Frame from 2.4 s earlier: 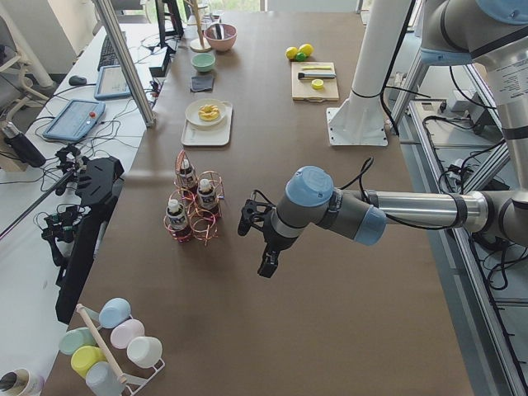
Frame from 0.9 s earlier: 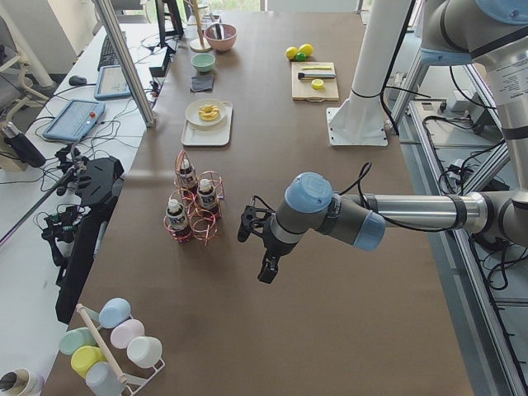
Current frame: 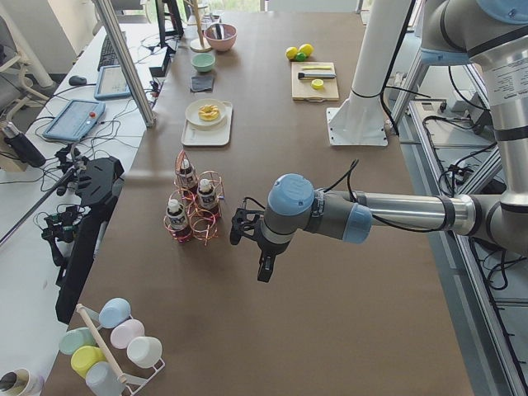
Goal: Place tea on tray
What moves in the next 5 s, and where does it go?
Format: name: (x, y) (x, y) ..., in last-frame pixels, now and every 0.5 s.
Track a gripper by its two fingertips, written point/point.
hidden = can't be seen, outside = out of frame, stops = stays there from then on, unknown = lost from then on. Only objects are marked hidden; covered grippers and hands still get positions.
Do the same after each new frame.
robot's left gripper: (261, 276)/(267, 246) (261, 273)/(267, 244) (262, 274)/(267, 245) (262, 275)/(268, 246) (262, 275)/(268, 246) (255, 253)/(261, 224) (226, 208)/(232, 185) (213, 192)/(218, 172) (202, 191)/(208, 171) (200, 195)/(206, 177) (201, 194)/(206, 178)

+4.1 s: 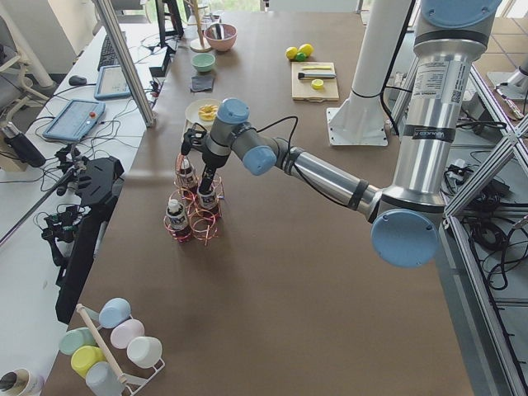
tea bottle with white cap: (208, 200) (208, 200) (208, 200) (208, 200) (207, 198) (203, 178) (208, 154) (224, 123) (240, 114) (257, 110) (267, 108)
robot's left gripper: (201, 192)/(207, 173) (201, 195)/(206, 177) (201, 193)/(205, 179) (201, 190)/(203, 182) (201, 185)/(203, 178) (196, 167)/(199, 160) (197, 133)/(200, 127) (219, 99)/(222, 93) (242, 84)/(244, 80) (259, 89)/(261, 84) (262, 92)/(264, 87)

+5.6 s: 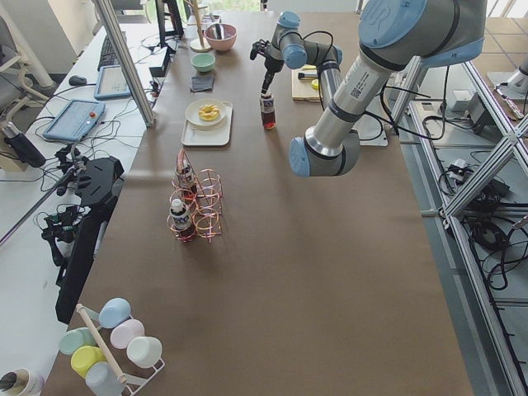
robot's left gripper: (263, 94)/(265, 90) (263, 95)/(266, 87) (255, 91)/(260, 79) (238, 107)/(246, 94) (236, 118)/(244, 104) stops
robot's right gripper: (264, 11)/(261, 6) (260, 11)/(257, 5) (246, 16)/(246, 11) (241, 51)/(244, 44) (250, 79)/(254, 72) (253, 88)/(257, 80) (260, 94)/(262, 86) (263, 94)/(264, 91) (264, 95)/(265, 91) (264, 95)/(265, 92) (261, 90)/(262, 87)

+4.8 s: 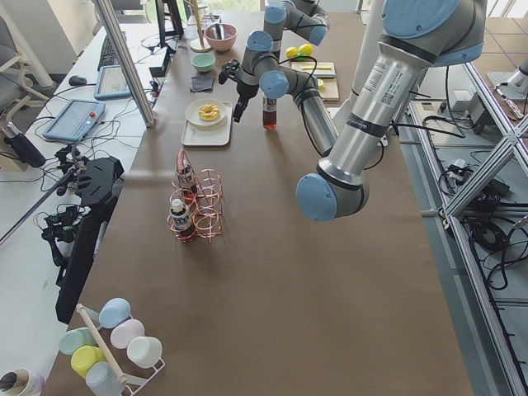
tea bottle with white cap: (270, 110) (243, 105) (218, 102) (211, 110) (204, 117) (202, 120) stops
robot's left gripper: (236, 122)/(244, 108) (240, 123)/(248, 108) (251, 138)/(258, 121) (246, 163)/(255, 145) (246, 166)/(255, 148) (246, 166)/(255, 148) (246, 166)/(255, 147) (246, 165)/(255, 146) (242, 177)/(252, 156) (242, 207)/(253, 184) (249, 227)/(260, 201)
robot's right gripper: (264, 94)/(265, 90) (249, 84)/(251, 80) (211, 85)/(213, 81) (191, 91)/(194, 88) (191, 100)/(194, 96) (194, 104)/(196, 100) (194, 105)/(197, 101) (190, 98)/(197, 88) (196, 61)/(200, 51) (219, 24)/(218, 15) outside

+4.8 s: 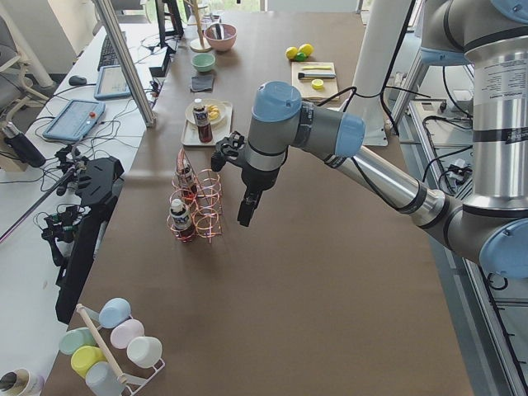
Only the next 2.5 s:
robot's left gripper: (244, 222)/(255, 198) (253, 235)/(262, 207) (261, 270)/(266, 239) (264, 292)/(269, 261) (269, 302)/(274, 270) (272, 307)/(276, 275)
robot's right gripper: (235, 8)/outside outside outside outside outside (262, 1)/outside

